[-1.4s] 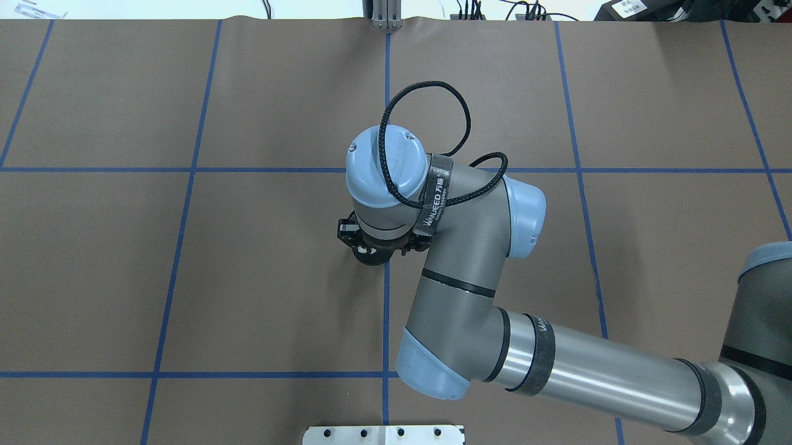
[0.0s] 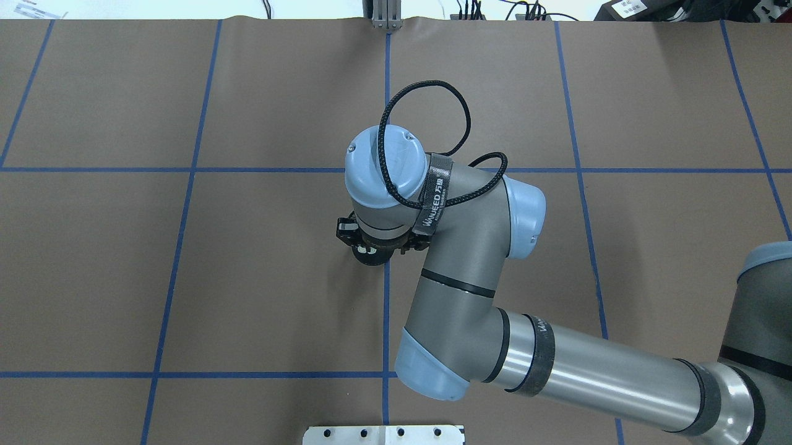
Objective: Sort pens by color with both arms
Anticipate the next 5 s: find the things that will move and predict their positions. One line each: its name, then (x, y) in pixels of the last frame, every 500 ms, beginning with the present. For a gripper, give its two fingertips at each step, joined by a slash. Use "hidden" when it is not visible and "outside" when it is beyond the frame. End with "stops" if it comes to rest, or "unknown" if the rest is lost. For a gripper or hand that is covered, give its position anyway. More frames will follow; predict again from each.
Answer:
robot's right gripper: (370, 246)/(401, 248) (369, 249)/(400, 251) (369, 250)/(400, 252) (368, 250)/(400, 252) (369, 252)/(401, 253) (369, 251)/(400, 253) (371, 251)/(401, 252) (375, 249)/(396, 250) (372, 245)/(392, 245) (374, 246)/(390, 246) (376, 246)/(386, 246)

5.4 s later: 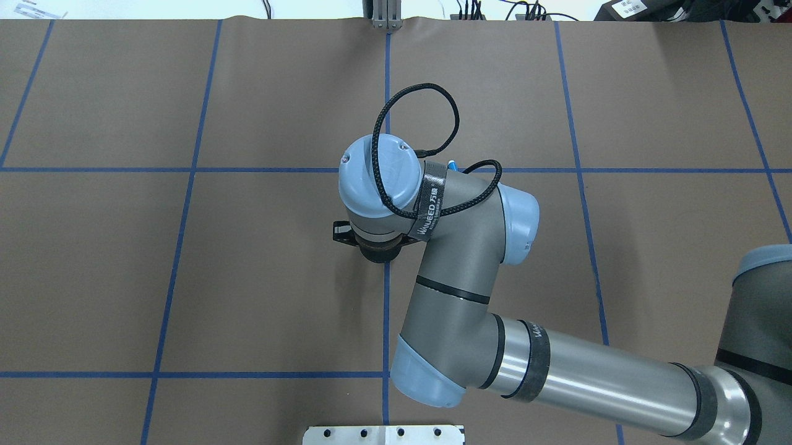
robot's right gripper: (374, 243)/(383, 243) (381, 228)/(391, 228) (382, 216)/(393, 216) (376, 185)/(387, 185) (359, 158)/(369, 158) (356, 144)/(365, 144) (361, 145)/(370, 144) (367, 152)/(375, 151) (367, 161)/(376, 160) (366, 163)/(377, 162) (357, 165)/(385, 160)

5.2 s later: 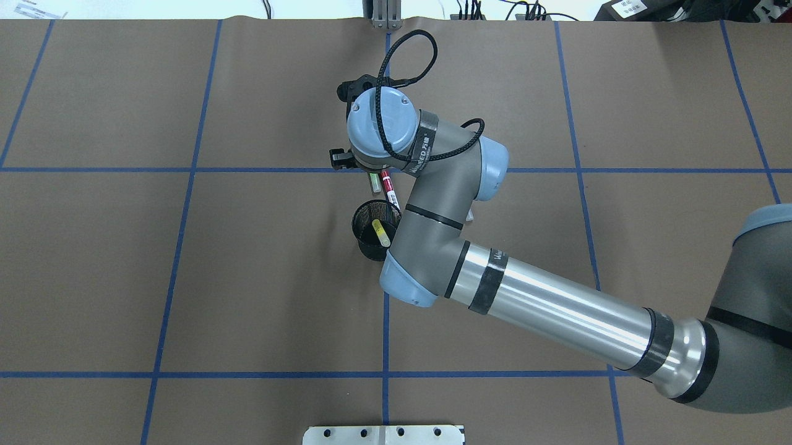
robot's left gripper: outside outside outside/(54, 42) (94, 76)/(161, 74) (186, 126)/(250, 119) (270, 162)/(330, 148) (321, 195)/(377, 181) (348, 230)/(399, 219) (363, 244)/(403, 235) (373, 246)/(396, 240) (376, 245)/(394, 241)
robot's right gripper: (356, 163)/(388, 159) (395, 157)/(442, 152) (469, 151)/(518, 144) (537, 148)/(586, 139) (599, 143)/(647, 131) (641, 149)/(688, 134) (695, 150)/(739, 132) (711, 149)/(755, 131) stops

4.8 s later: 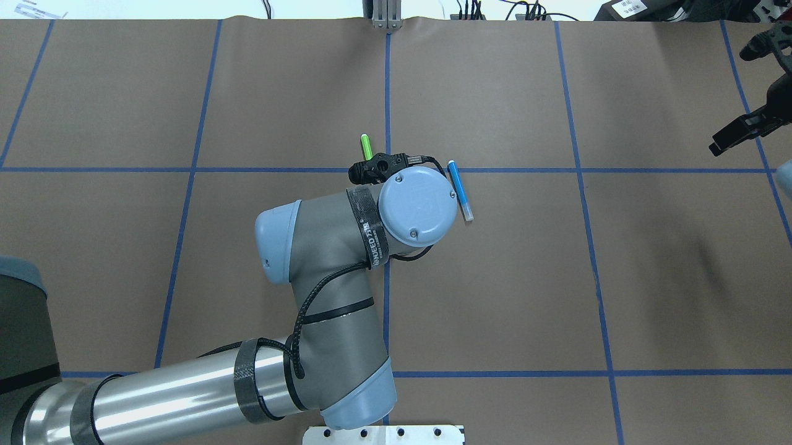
robot's left gripper: (374, 246)/(395, 240) (378, 244)/(393, 240) (380, 243)/(389, 241) (381, 241)/(390, 239) (371, 239)/(382, 237) (353, 219)/(365, 218) (321, 168)/(334, 166) (283, 125)/(295, 125) (250, 86)/(262, 85) (267, 97)/(278, 95) (314, 140)/(324, 138)

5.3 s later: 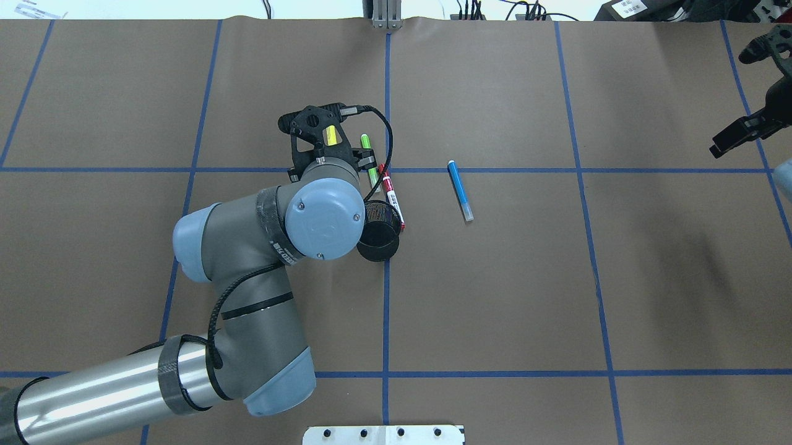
yellow highlighter pen: (334, 150) (342, 157) (343, 159) (345, 165) stops
robot's left gripper: (330, 156)/(339, 153) (338, 164)/(347, 161) (341, 167)/(349, 165) (344, 167)/(356, 164) (334, 168)/(368, 161) (313, 144)/(365, 139) (233, 116)/(294, 120) (106, 66)/(172, 80) outside/(33, 55) outside outside
robot's right gripper: (715, 153)/(758, 135) (715, 153)/(758, 136) (714, 152)/(757, 135) (713, 151)/(757, 134) (713, 151)/(757, 134) (714, 152)/(757, 134) (731, 147)/(776, 131) (763, 139)/outside outside outside outside

